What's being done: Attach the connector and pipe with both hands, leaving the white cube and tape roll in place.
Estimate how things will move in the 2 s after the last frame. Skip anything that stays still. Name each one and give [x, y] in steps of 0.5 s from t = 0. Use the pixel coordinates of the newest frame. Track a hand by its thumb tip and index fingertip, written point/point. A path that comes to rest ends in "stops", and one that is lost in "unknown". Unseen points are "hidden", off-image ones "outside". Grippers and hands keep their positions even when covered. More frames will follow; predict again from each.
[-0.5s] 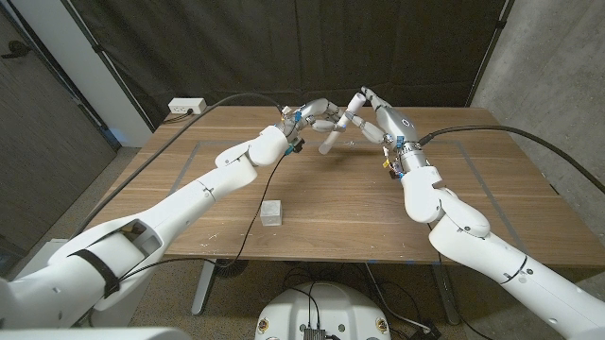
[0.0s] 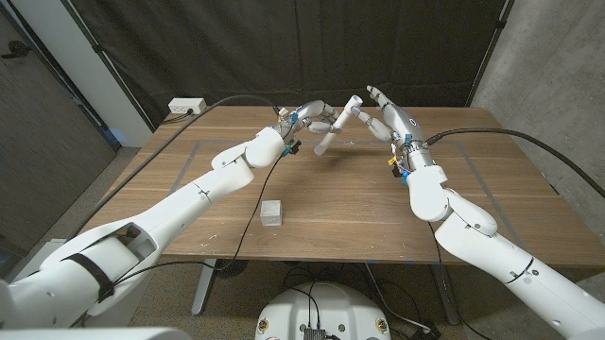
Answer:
white pipe: [334, 132] [318, 129] [303, 127] [292, 126] [287, 126]
white pipe connector: [353, 105] [336, 101] [320, 96] [307, 94] [301, 94]
left robot hand: [339, 130]/[338, 118] [325, 127]/[323, 115] [310, 123]/[308, 112] [299, 122]/[297, 111] [294, 122]/[291, 111]
right robot hand: [353, 110]/[369, 88] [365, 108]/[377, 93] [378, 106]/[385, 98] [385, 105]/[390, 100] [387, 104]/[391, 99]

